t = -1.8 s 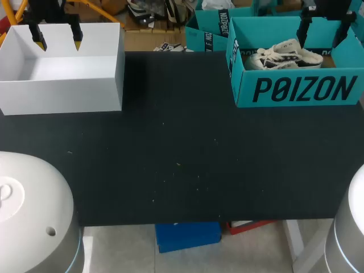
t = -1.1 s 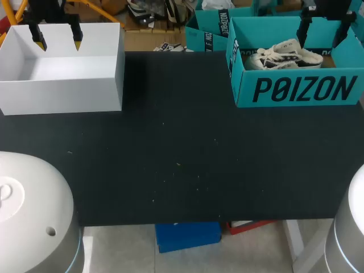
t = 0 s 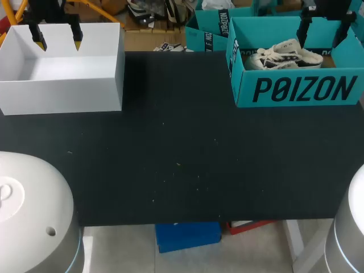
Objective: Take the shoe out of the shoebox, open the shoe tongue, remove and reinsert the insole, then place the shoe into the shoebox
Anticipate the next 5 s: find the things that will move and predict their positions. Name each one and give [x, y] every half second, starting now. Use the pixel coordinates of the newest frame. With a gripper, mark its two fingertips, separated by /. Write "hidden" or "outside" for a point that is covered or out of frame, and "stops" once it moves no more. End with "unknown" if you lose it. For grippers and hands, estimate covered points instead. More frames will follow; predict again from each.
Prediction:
robot's right gripper: [302, 47]/[331, 47] [302, 47]/[331, 47] [302, 47]/[331, 47] [296, 44]/[319, 36] [304, 49]/[316, 35] [310, 49]/[308, 31] [293, 50]/[290, 41] [289, 64]/[286, 56] [290, 69]/[287, 62] [286, 80]/[283, 73] [283, 78]/[283, 78]

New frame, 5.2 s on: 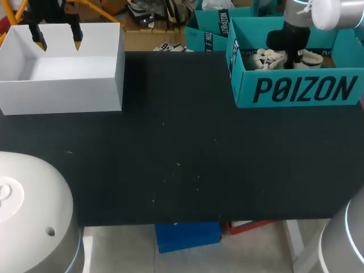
black and white canvas sneaker: [286, 78] [292, 61] [291, 44] [268, 42] [231, 75] [191, 106] [169, 126] [160, 139] stops
robot's right gripper: [284, 74]/[284, 74] [292, 58]/[292, 58] [295, 36]/[295, 36] [272, 33]/[272, 32] [233, 69]/[233, 69] [193, 96]/[193, 96] [172, 118]/[172, 117] [163, 130]/[163, 130] [165, 130]/[166, 116] [162, 118]/[166, 97] [169, 110]/[171, 87]

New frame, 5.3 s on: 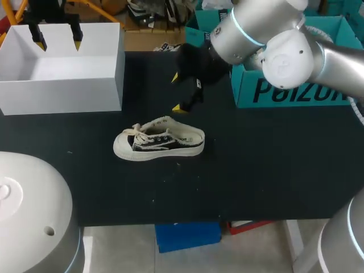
robot's left gripper: [47, 48]/[76, 48] [47, 48]/[76, 48] [47, 48]/[76, 48] [47, 48]/[76, 48] [47, 48]/[76, 48] [47, 48]/[76, 48] [47, 48]/[76, 48] [47, 48]/[76, 48] [47, 48]/[76, 48] [48, 54]/[79, 55] [81, 74]/[112, 78]
robot's right gripper: [174, 110]/[173, 87] [175, 111]/[174, 87] [175, 111]/[174, 87] [180, 127]/[182, 104] [181, 140]/[183, 118] [181, 150]/[183, 129] [183, 153]/[185, 132] [183, 154]/[185, 133] [181, 155]/[183, 136] stops

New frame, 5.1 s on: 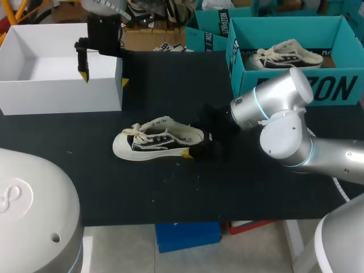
robot's left gripper: [88, 80]/[119, 85] [99, 86]/[130, 90] [111, 97]/[142, 96] [132, 110]/[162, 112] [145, 122]/[174, 127] [148, 126]/[175, 134] [152, 126]/[168, 131] [156, 126]/[157, 126] [149, 119]/[149, 119] [137, 116]/[137, 116] [128, 120]/[128, 120]

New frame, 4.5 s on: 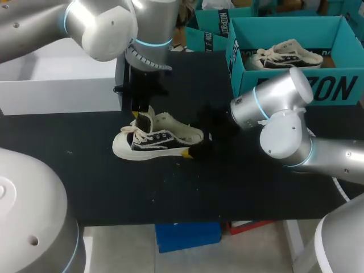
robot's left gripper: [137, 116]/[137, 116] [128, 120]/[128, 120] [120, 124]/[132, 124] [114, 102]/[141, 104] [135, 95]/[149, 102] [145, 100]/[145, 100] [164, 105]/[164, 105] [170, 111]/[170, 111] [167, 113]/[167, 113] [166, 118]/[166, 118] [163, 123]/[163, 123]

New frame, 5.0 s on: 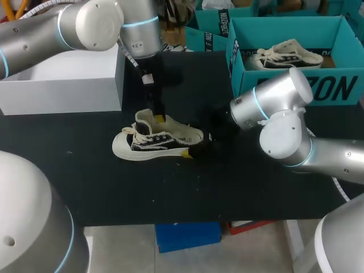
robot's left gripper: [163, 123]/[163, 123] [163, 132]/[163, 132] [164, 136]/[164, 136] [165, 141]/[165, 141] [168, 148]/[168, 148] [170, 151]/[170, 151] [169, 149]/[168, 153] [168, 147]/[169, 153] [164, 146]/[165, 152] [164, 144]/[165, 149] [162, 143]/[163, 147]

